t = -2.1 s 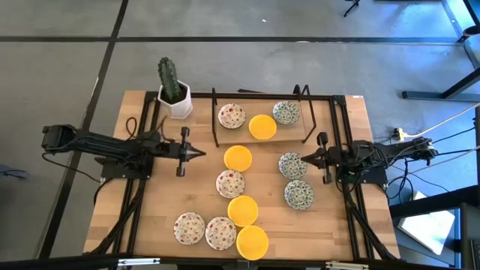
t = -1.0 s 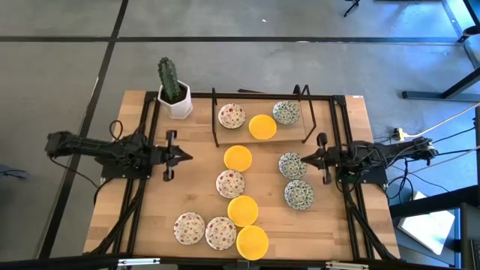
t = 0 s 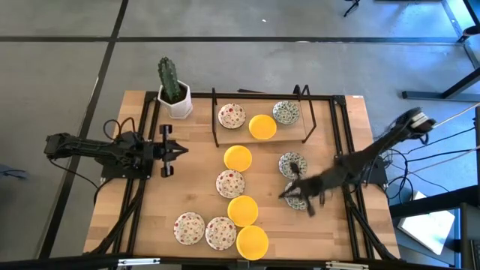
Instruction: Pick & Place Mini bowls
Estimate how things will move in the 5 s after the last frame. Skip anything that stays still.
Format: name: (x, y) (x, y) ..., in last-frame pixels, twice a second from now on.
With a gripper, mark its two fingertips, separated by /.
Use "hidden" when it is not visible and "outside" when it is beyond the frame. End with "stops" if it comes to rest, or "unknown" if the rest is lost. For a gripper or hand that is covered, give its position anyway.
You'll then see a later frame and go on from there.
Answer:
yellow bowl: (243, 211) (243, 211) (243, 211) (243, 211) (243, 211) (244, 210) (245, 210) (246, 208) (245, 206) (267, 202) (295, 189)
robot's right gripper: (280, 198)/(279, 197) (255, 211)/(255, 210) (246, 212)/(245, 205) (243, 205)/(245, 191) (245, 205)/(247, 192) (245, 204)/(247, 191) (247, 204)/(249, 190) (248, 198)/(249, 194) (239, 194)/(239, 193) (259, 177)/(259, 177) (296, 159)/(296, 159)

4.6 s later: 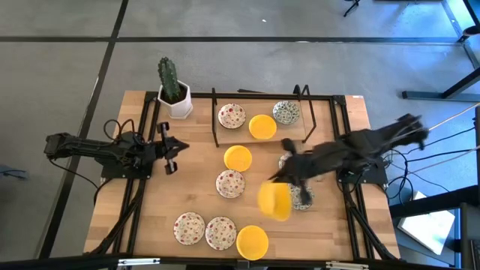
yellow bowl: (275, 200) (300, 186) (297, 174) (289, 162) (280, 151) (270, 122) (266, 119) (263, 122) (261, 124) stops
robot's right gripper: (269, 176)/(269, 176) (298, 162)/(298, 162) (295, 165)/(294, 165) (292, 160)/(292, 160) (283, 134)/(283, 133) (275, 102)/(275, 102) (265, 107)/(265, 107) (263, 110)/(263, 110) (260, 114)/(260, 114) (257, 115)/(257, 115) (256, 120)/(256, 115)

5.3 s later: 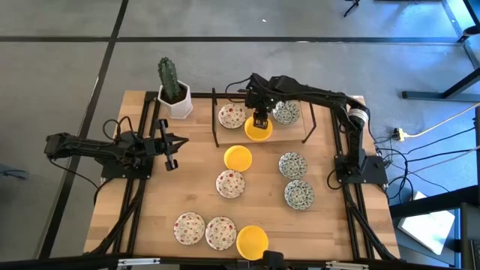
robot's right gripper: (254, 118)/(255, 111) (235, 125)/(234, 119) (277, 140)/(277, 140) (300, 175)/(300, 175) (304, 182)/(304, 181) (303, 183)/(303, 180) (301, 185)/(306, 177) (301, 189)/(306, 180) (297, 191)/(302, 182) (301, 191)/(302, 189) (289, 191)/(289, 190)

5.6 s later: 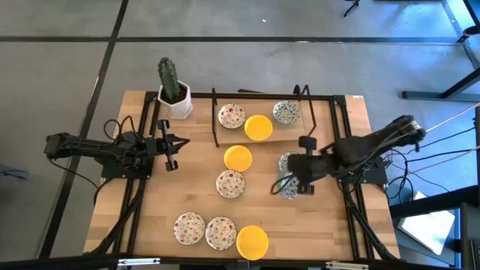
green patterned bowl: (290, 184) (295, 173) (305, 172) (301, 154) (297, 137) (284, 105) (286, 101) (290, 105) (289, 109) stops
robot's right gripper: (290, 167)/(290, 166) (298, 160)/(298, 160) (308, 162)/(308, 162) (305, 161)/(305, 161) (301, 125)/(301, 124) (290, 84)/(290, 83) (290, 89)/(290, 88) (288, 95)/(288, 95) (287, 101)/(287, 100) (283, 100)/(282, 96) (282, 103)/(282, 98)

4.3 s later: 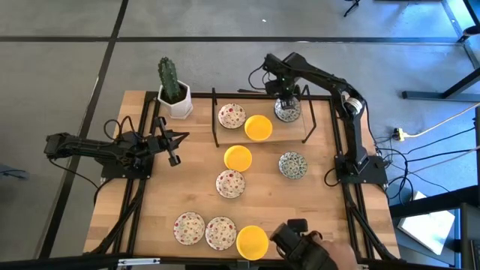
robot's right gripper: (283, 99)/(283, 97) (281, 104)/(280, 99) (282, 100)/(283, 95) (285, 94)/(285, 94) (289, 97)/(289, 97) (286, 95)/(286, 94) (275, 105)/(275, 105) (277, 108)/(277, 108) (276, 109)/(276, 109) (252, 130)/(252, 130) (295, 168)/(295, 167)

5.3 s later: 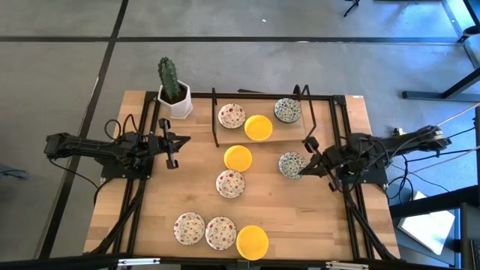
robot's left gripper: (191, 137)/(191, 138) (191, 137)/(191, 138) (191, 138)/(191, 138) (199, 143)/(199, 144) (199, 195)/(199, 195) (194, 206)/(194, 207) (195, 203)/(195, 207) (191, 208)/(190, 220) stops
robot's right gripper: (302, 171)/(302, 171) (318, 162)/(318, 161) (310, 163)/(310, 163) (307, 160)/(307, 160) (308, 165)/(308, 165) stops

